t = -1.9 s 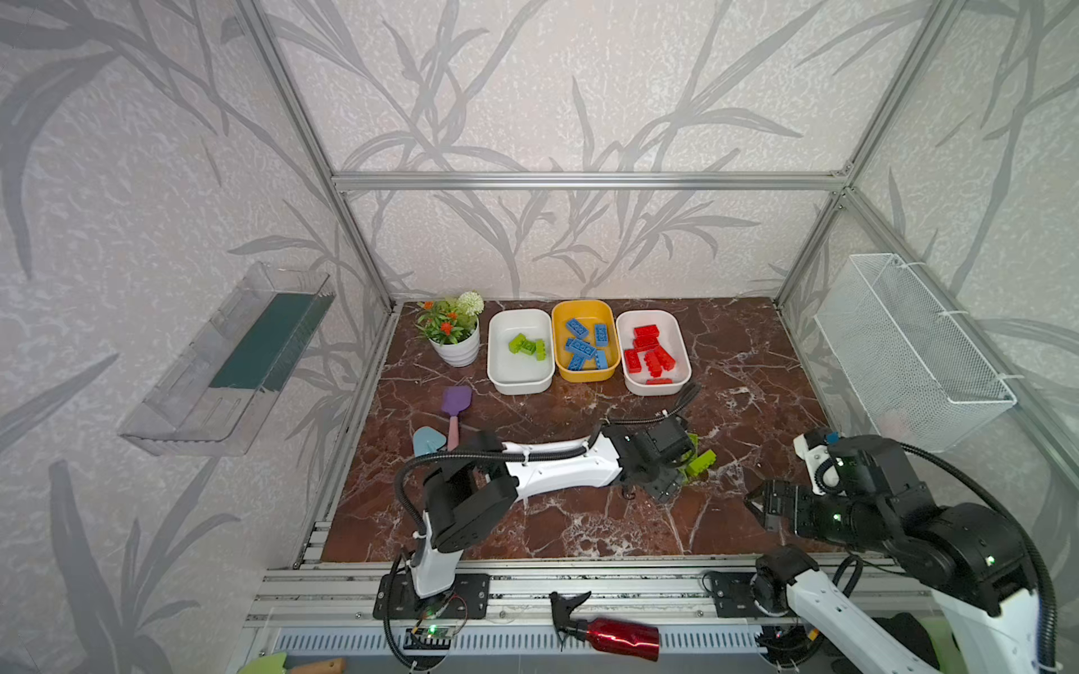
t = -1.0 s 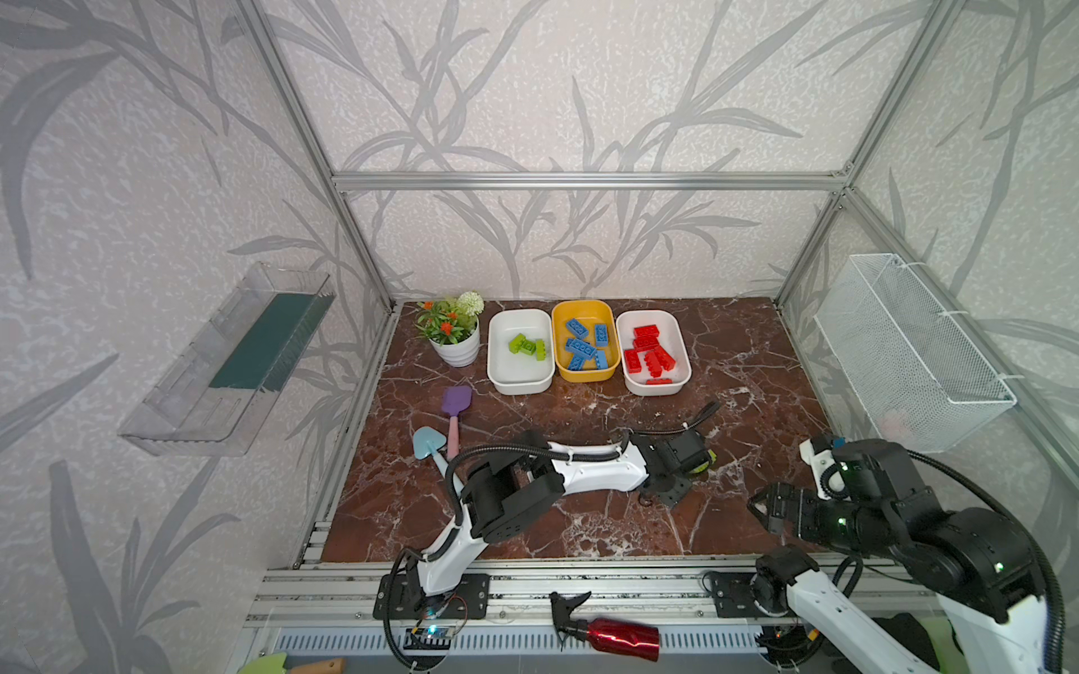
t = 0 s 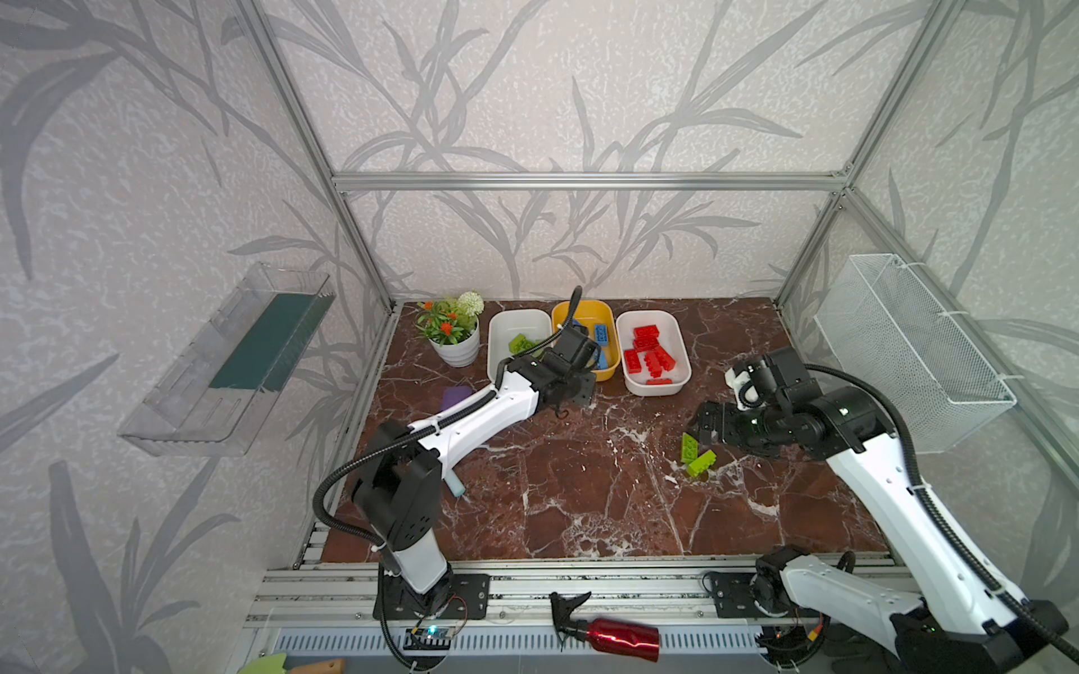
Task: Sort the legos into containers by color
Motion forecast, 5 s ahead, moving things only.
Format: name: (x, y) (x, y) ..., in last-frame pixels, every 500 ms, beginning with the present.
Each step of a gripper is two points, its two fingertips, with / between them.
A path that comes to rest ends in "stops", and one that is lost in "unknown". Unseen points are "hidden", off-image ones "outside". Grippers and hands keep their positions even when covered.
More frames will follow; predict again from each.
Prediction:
green lego brick: (690, 447) (690, 447) (690, 447) (690, 447) (690, 447) (690, 447) (690, 447) (690, 447) (631, 403) (582, 374) (538, 350)
robot's left gripper: (574, 383)/(586, 386) (529, 348)/(541, 347) (500, 354)/(536, 348) (508, 360)/(548, 352) (515, 406)/(560, 401) (485, 424)/(530, 415) (475, 420)/(522, 413) (463, 409)/(510, 400) (461, 415)/(506, 404) (450, 420)/(494, 404) (438, 424)/(483, 406)
robot's right gripper: (688, 429)/(733, 441) (673, 404)/(716, 416) (667, 390)/(709, 403) (684, 418)/(730, 429) (685, 443)/(729, 452) (677, 444)/(708, 451) (678, 441)/(704, 446) (682, 447)/(696, 450) (628, 396)/(641, 399) (560, 366)/(570, 368) (528, 345)/(538, 346)

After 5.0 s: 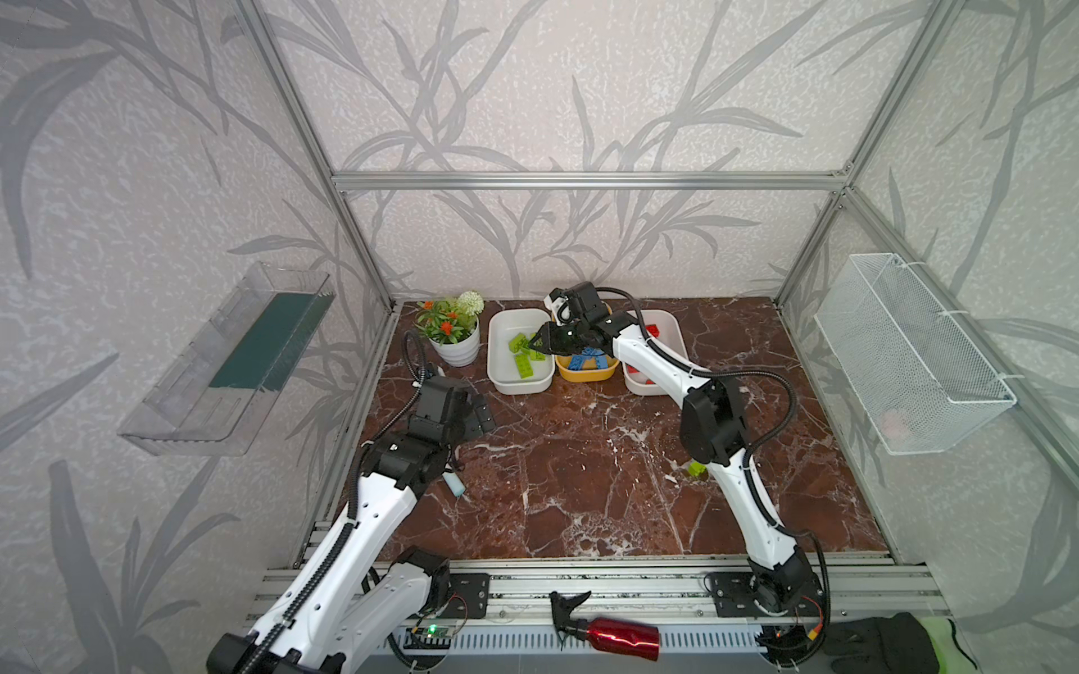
green lego brick: (538, 350) (504, 350) stops
green lego brick: (701, 462) hidden (701, 462) (701, 462) (701, 462) (701, 462) (669, 433) (586, 380) (536, 370) (516, 372) (509, 374)
robot's left gripper: (438, 424)/(483, 406) (433, 419)/(479, 401) (461, 412)/(503, 397) (540, 406)/(581, 407) (571, 403)/(611, 411) (565, 401)/(606, 410) (545, 395)/(587, 401) (479, 406)/(521, 395) (424, 431)/(468, 410) (408, 437)/(453, 413) (390, 428)/(439, 408)
robot's right gripper: (528, 345)/(538, 346) (500, 348)/(528, 345) (569, 338)/(604, 334) (676, 432)/(716, 442) (697, 451)/(730, 469) (693, 458)/(715, 470) (677, 433)/(686, 438) (573, 372)/(581, 375) (523, 348)/(535, 351) (513, 345)/(545, 345) (579, 384)/(615, 372)

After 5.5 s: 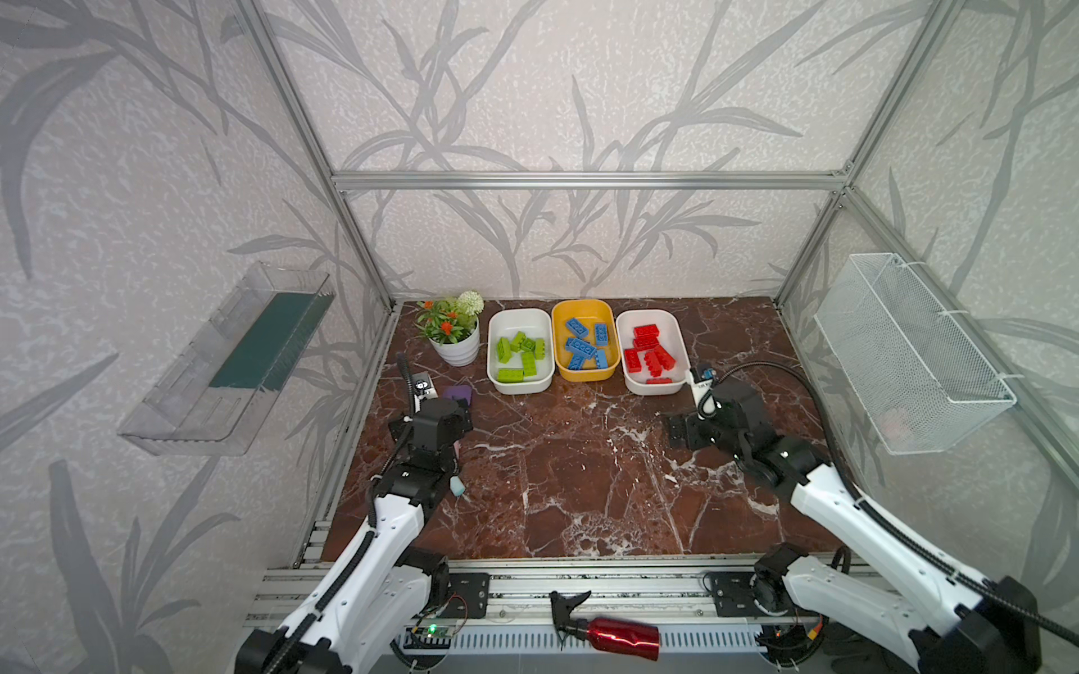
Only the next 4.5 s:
robot's right gripper: (663, 416)/(705, 404) (708, 396)/(754, 395) (691, 398)/(731, 394) stops

